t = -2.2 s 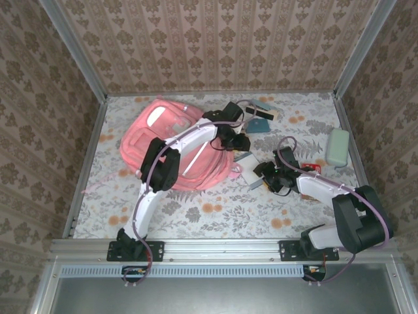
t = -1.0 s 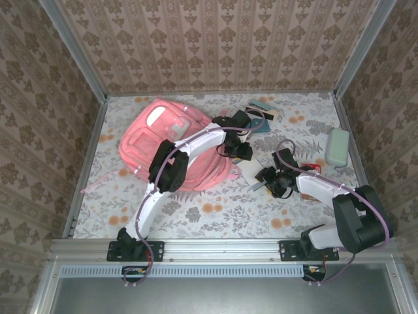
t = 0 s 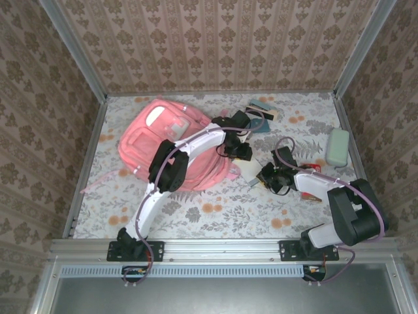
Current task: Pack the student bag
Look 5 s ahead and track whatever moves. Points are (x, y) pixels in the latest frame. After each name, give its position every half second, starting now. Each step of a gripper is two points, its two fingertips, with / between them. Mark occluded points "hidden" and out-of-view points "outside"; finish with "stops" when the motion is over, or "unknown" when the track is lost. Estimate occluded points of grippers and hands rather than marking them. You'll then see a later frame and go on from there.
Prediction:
white and grey notebook: (249, 168) (251, 168) (252, 168) (254, 167) (254, 165) (253, 162) (253, 159) (253, 149) (253, 138) (254, 133) (255, 134)
robot's left gripper: (242, 161)/(248, 161) (239, 155)/(245, 155) (230, 161)/(240, 156) (243, 173)/(251, 165) (246, 174)/(251, 166) (249, 169)/(249, 169) (250, 162)/(250, 162) (246, 151)/(246, 151) (247, 141)/(247, 141) (244, 136)/(244, 136) (238, 140)/(243, 135)
robot's right gripper: (258, 179)/(259, 181) (261, 171)/(261, 172) (262, 169)/(262, 169) (261, 166)/(262, 166) (260, 165)/(261, 165) (259, 163)/(267, 174) (267, 163)/(278, 176) (259, 144)/(268, 155) (256, 129)/(261, 141) (254, 128)/(255, 135) (254, 135)/(254, 137)

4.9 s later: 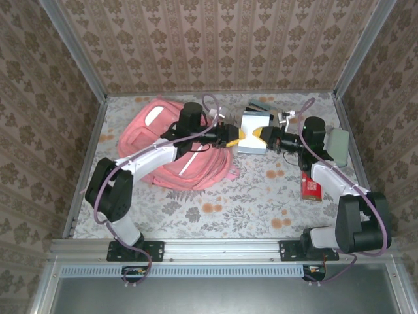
pink backpack: (175, 145) (175, 145) (175, 145) (175, 145) (175, 143) (178, 140) (183, 139) stops
white and grey notebook: (254, 133) (257, 137) (260, 142) (261, 146) (253, 149) (232, 146) hidden hidden hidden hidden hidden
robot's left gripper: (242, 140)/(244, 138) (206, 139)/(218, 136) (197, 157)/(207, 161) (200, 158)/(208, 163) (201, 152)/(201, 152) (189, 124)/(190, 124) (192, 121)/(192, 121) (193, 119)/(194, 119) (194, 118)/(194, 118) (187, 115)/(187, 115) (189, 116)/(189, 116)
robot's right gripper: (254, 134)/(254, 135) (258, 140)/(258, 141) (259, 143)/(260, 144) (260, 146)/(261, 148) (257, 149)/(257, 150) (233, 152)/(234, 153) (201, 138)/(202, 139) (177, 135)/(178, 136) (172, 131)/(179, 140) (185, 134)/(193, 141) (186, 142)/(186, 142)

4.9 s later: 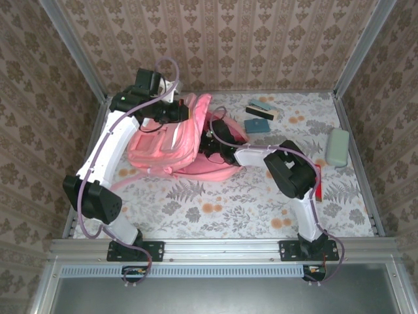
blue, beige and black stapler: (262, 110) (262, 110) (262, 110) (262, 110) (262, 110) (261, 109) (259, 107) (257, 107) (250, 114) stops
teal wallet: (257, 126) (257, 126) (257, 126) (257, 126) (257, 126) (257, 126) (257, 126) (257, 126) (249, 135) stops
robot's left gripper: (189, 116)/(189, 116) (189, 116)/(189, 116) (189, 118)/(189, 118) (182, 122)/(182, 122) stops
robot's right gripper: (187, 142)/(187, 142) (178, 133)/(179, 134) (192, 135)/(197, 139) (238, 136)/(249, 142) (259, 126)/(270, 132) (267, 104)/(279, 111) (266, 99)/(278, 107) (262, 100)/(273, 107) (252, 120)/(264, 126) (250, 111)/(259, 111) (243, 110)/(252, 109)

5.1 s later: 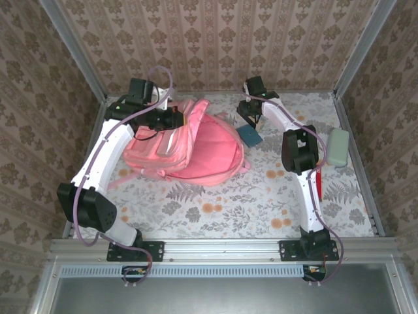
blue, beige and black stapler: (250, 116) (252, 119) (253, 121) (245, 124) (214, 138) (198, 145) (204, 148) (205, 149) (206, 150) stops
teal wallet: (249, 135) (246, 139) (243, 142) (243, 142) hidden hidden (244, 142) stops
robot's left gripper: (184, 122)/(184, 122) (184, 123)/(184, 123) (185, 123)/(185, 123) (183, 120)/(183, 120) (183, 117)/(184, 117) (185, 117)/(185, 117) (186, 120)/(186, 120) (189, 122)/(189, 122) (194, 125)/(194, 125) (196, 128)/(196, 128) (197, 128)/(197, 128)
robot's right gripper: (243, 111)/(251, 110) (242, 118)/(247, 117) (249, 119)/(251, 119) (244, 111)/(246, 111) (206, 135)/(208, 135) (187, 136)/(194, 140) (199, 131)/(210, 136) (264, 124)/(283, 135) (322, 135)/(343, 148) (333, 142)/(353, 155) (322, 147)/(342, 158)

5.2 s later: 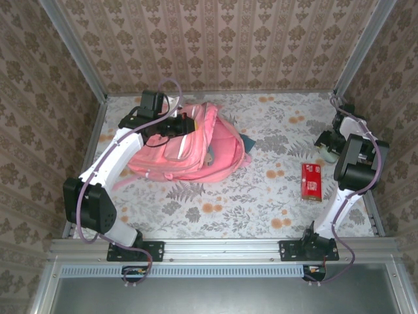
pale green case: (333, 145) (321, 141) (265, 136) (221, 137) (219, 140) (210, 138) (213, 145) stops
flat red box: (312, 182) (312, 182) (312, 182) (312, 182) (312, 182) (312, 182) (312, 182) (312, 182) (310, 181) (304, 178) (295, 179)
robot's right gripper: (321, 149)/(338, 158) (310, 145)/(326, 152) (253, 147)/(269, 150) (211, 145)/(227, 147) (210, 149)/(224, 151) (197, 147)/(211, 149) (208, 147)/(230, 148) (263, 144)/(286, 152) (306, 168)/(326, 183) (294, 165)/(311, 179) (285, 168)/(302, 176)

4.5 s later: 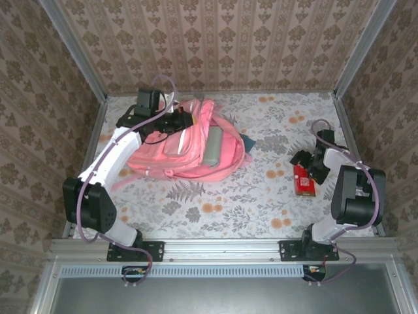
flat red box: (304, 178) (295, 179) (294, 179) (293, 179) (292, 179) (292, 179) (290, 177) (288, 175) (288, 174) (285, 171) (284, 165)
robot's right gripper: (294, 165)/(311, 179) (285, 168)/(303, 176) (283, 178)/(292, 181) (286, 179)/(286, 179) (283, 171)/(289, 173) (281, 178)/(288, 181) (282, 177)/(283, 177) (282, 174)/(287, 177) (286, 183)/(297, 189) (289, 182)/(290, 182) (292, 171)/(292, 171)

